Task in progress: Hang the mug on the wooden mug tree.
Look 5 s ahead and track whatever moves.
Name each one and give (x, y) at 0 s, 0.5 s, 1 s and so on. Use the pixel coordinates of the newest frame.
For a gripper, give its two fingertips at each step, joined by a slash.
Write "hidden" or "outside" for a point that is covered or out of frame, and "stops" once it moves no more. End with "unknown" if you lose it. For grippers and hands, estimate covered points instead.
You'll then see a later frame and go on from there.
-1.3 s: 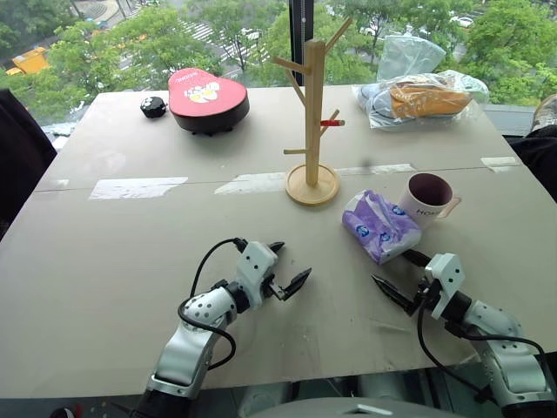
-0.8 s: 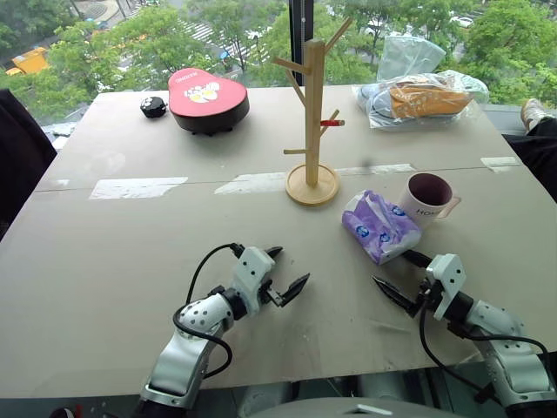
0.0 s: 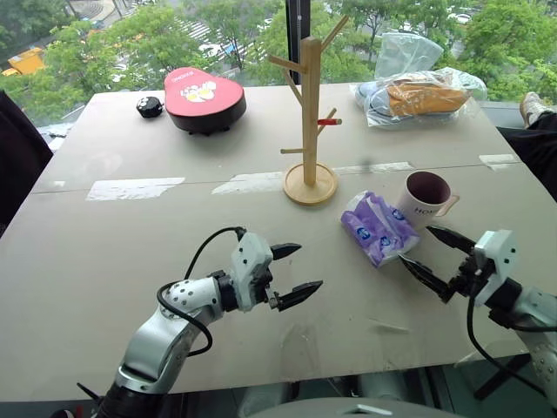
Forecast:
purple tissue pack: (381, 227) (379, 230) (395, 253) (486, 284) (527, 259) stops
pink mug: (425, 201) (425, 201) (425, 201) (425, 201) (425, 201) (425, 201) (416, 199) (415, 206) (380, 167) (349, 155) (322, 153)
left gripper: (302, 246)/(323, 281) (301, 247)/(321, 285) (310, 251)/(328, 293) (345, 254)/(354, 308) (354, 249)/(362, 304) (351, 245)/(361, 298) (333, 228)/(350, 274) (317, 209)/(340, 248) (279, 184)/(313, 213) (267, 178)/(303, 204) (263, 177)/(299, 202)
right gripper: (399, 254)/(426, 226) (383, 244)/(397, 231) (403, 263)/(408, 260) (498, 297)/(501, 294) (529, 259)/(534, 256) (450, 220)/(486, 207) (430, 212)/(452, 199) (431, 214)/(438, 208) (391, 144)/(394, 139) (363, 126)/(367, 106) (341, 126)/(347, 88)

